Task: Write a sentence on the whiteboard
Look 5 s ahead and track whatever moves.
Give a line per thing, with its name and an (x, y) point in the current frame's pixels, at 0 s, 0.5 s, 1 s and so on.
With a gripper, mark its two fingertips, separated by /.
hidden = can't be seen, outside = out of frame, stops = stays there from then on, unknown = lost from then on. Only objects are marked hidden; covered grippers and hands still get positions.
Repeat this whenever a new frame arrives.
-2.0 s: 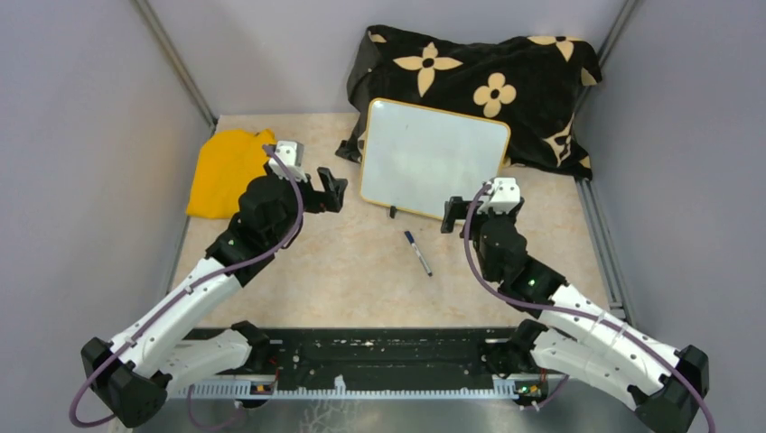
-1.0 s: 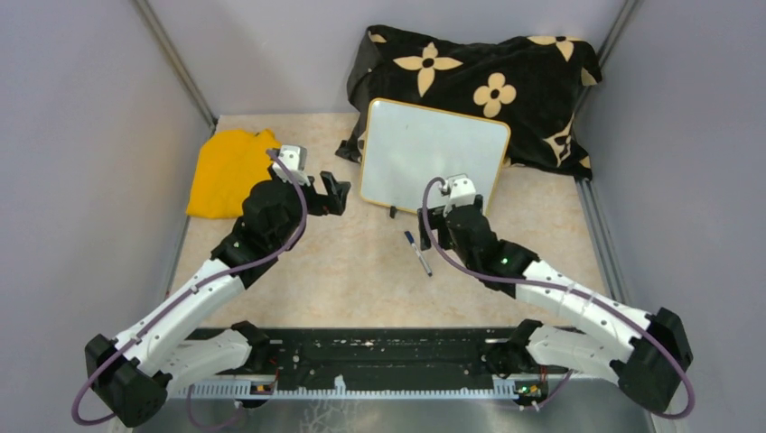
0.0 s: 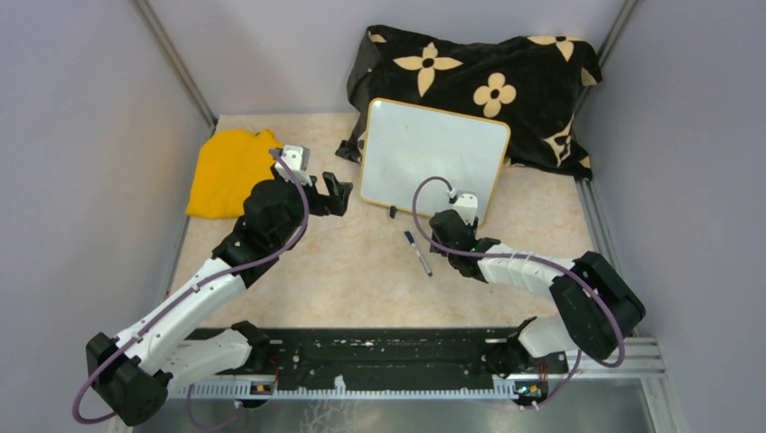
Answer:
yellow-framed whiteboard: (433, 161) (433, 161) (433, 161) (432, 163) (427, 170) (407, 184) stops
robot's right gripper: (439, 238)/(458, 240) (442, 232)/(456, 234) (445, 227)/(454, 228) (447, 226)/(451, 227) (445, 234)/(449, 234) (439, 243)/(443, 242) (439, 242)/(444, 242) (435, 247)/(451, 245) (429, 253)/(447, 248) (418, 264)/(433, 258) (420, 263)/(426, 261)

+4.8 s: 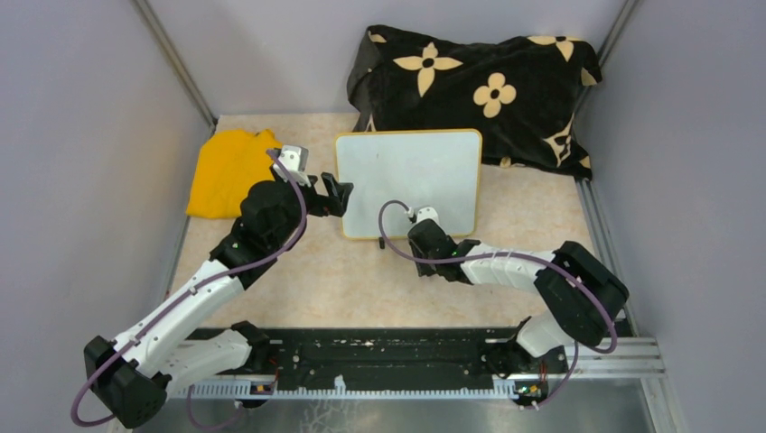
white marker pen: hidden hidden (429, 280) (431, 279) (427, 279) (410, 254) (404, 240) (402, 238) (401, 239) stops
blue marker cap: hidden hidden (416, 262) (416, 261) hidden (400, 232) (399, 217) (398, 215) (396, 216) stops
robot's left gripper: (318, 178)/(351, 184) (318, 178)/(351, 184) (318, 178)/(351, 184) (318, 178)/(351, 184) (318, 178)/(351, 184) (303, 175)/(337, 175) (369, 192)/(385, 208) (396, 216)/(400, 229) (400, 215)/(401, 222) stops
robot's right gripper: (419, 264)/(428, 261) (424, 268)/(426, 267) (429, 290)/(436, 287) (424, 287)/(435, 282) (426, 281)/(427, 280) (411, 259)/(412, 258) (404, 243)/(405, 243) (402, 241)/(403, 240) (400, 243)/(401, 242) (399, 243)/(400, 242) (386, 249)/(400, 237)

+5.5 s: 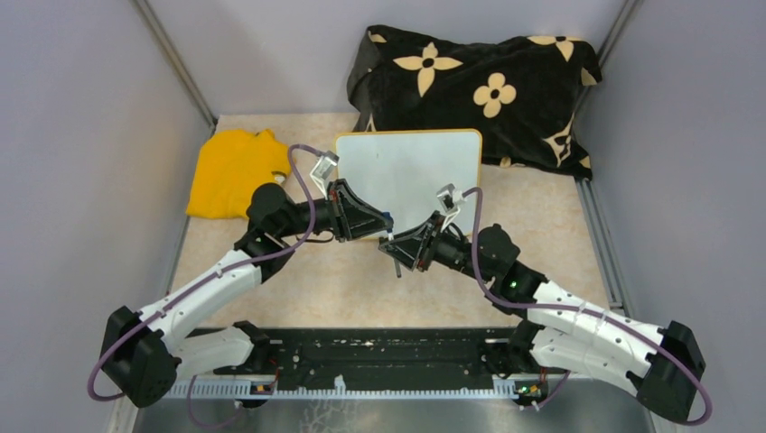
white marker pen: (393, 245) (395, 247) (399, 246) (401, 245) (409, 251) (418, 256) (436, 255) (440, 256) (442, 257) (441, 257) (432, 255)
blue marker cap: (388, 221) (389, 222) (391, 222) (391, 221) (379, 203) (369, 187) hidden hidden hidden hidden (354, 285)
robot's left gripper: (393, 221)/(393, 223) (390, 218)/(391, 220) (393, 217)/(394, 218) (393, 215)/(393, 217) (381, 190)/(382, 191) (363, 189)/(365, 190) (349, 253)/(352, 253) (354, 279)/(356, 280) (353, 285)/(356, 286) (349, 283)/(363, 286) (346, 231)/(376, 238)
robot's right gripper: (380, 243)/(384, 239) (382, 244)/(383, 243) (388, 244)/(389, 243) (389, 243)/(390, 242) (392, 253)/(393, 252) (413, 248)/(414, 248) (429, 248)/(431, 247) (434, 251)/(435, 251) (434, 251)/(436, 251) (435, 252)/(437, 251) (432, 246)/(433, 245)

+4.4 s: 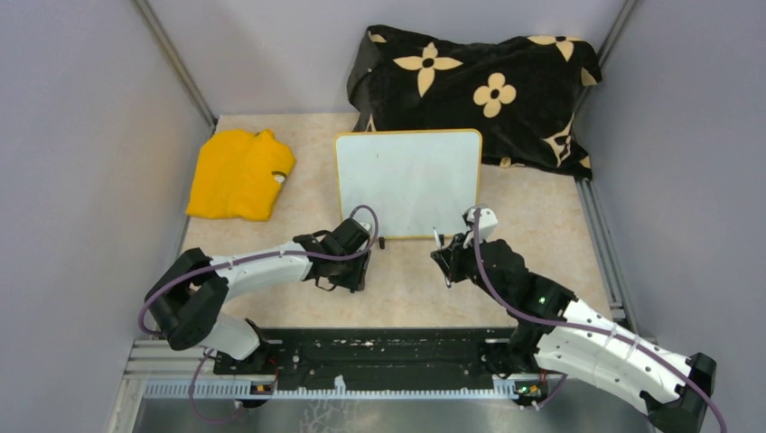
white marker pen: (442, 257) (434, 255) (427, 255) (421, 257) (416, 260) (407, 247) (397, 218) (386, 206) (383, 202) stops
robot's left gripper: (350, 283)/(362, 287) (341, 243)/(373, 248) (391, 218)/(407, 237) (410, 229)/(414, 245) (413, 240)/(414, 245) (409, 238)/(409, 238) (378, 199)/(378, 199) (369, 191)/(369, 191) (363, 187)/(363, 187) stops
robot's right gripper: (435, 252)/(436, 251) (434, 247)/(436, 246) (410, 250)/(411, 249) (402, 253)/(403, 252) (401, 254)/(402, 253) (396, 258)/(406, 245) (393, 230)/(405, 213) (384, 204)/(392, 196) (375, 203)/(382, 197) stops

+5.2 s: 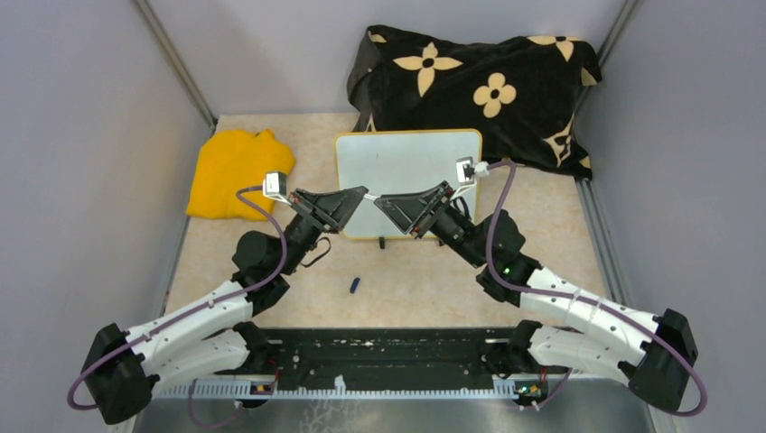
white marker pen: (382, 200) (382, 200) (382, 201) (410, 197) (420, 203) (402, 214) (395, 206) stops
robot's left gripper: (364, 187)/(364, 187) (365, 188)/(365, 188) (364, 187)/(364, 187) (353, 201)/(353, 195) (293, 158)/(328, 155) (303, 173)/(325, 168) (329, 180)/(343, 179) (325, 186)/(332, 186) (331, 196)/(336, 198) (301, 176)/(319, 172) (260, 185)/(283, 162)
robot's right gripper: (376, 198)/(380, 196) (376, 197)/(379, 196) (377, 196)/(379, 195) (394, 198)/(395, 197) (420, 195)/(423, 194) (396, 203)/(399, 201) (390, 196)/(393, 194) stops

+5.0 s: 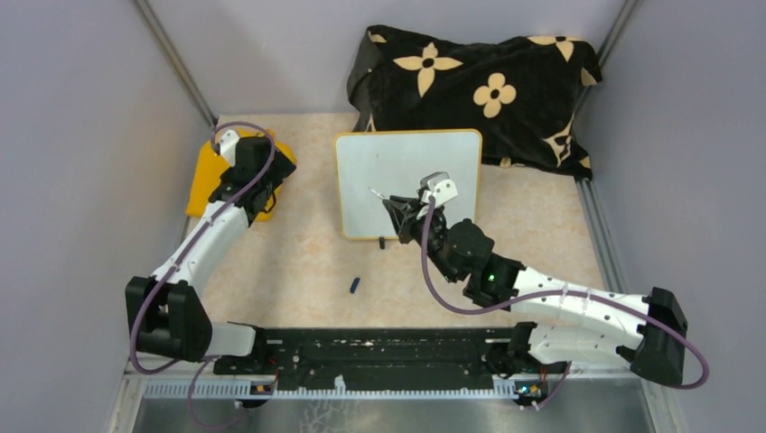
white marker pen: (395, 205) (399, 203) (399, 206) (400, 209) (396, 212) (389, 209) (384, 201) (383, 191) hidden hidden hidden
robot's left gripper: (259, 185)/(283, 162) (271, 170)/(297, 158) (309, 178)/(328, 178) (333, 197)/(341, 202) (343, 205)/(347, 208) (345, 207)/(347, 210) stops
robot's right gripper: (387, 197)/(390, 196) (393, 197)/(395, 195) (393, 199)/(396, 197) (394, 201)/(397, 199) (388, 205)/(391, 204) (379, 204)/(382, 203) (378, 191)/(381, 190) (374, 175)/(377, 174) (373, 173)/(376, 172) (373, 167)/(376, 166) (375, 165)/(378, 164)

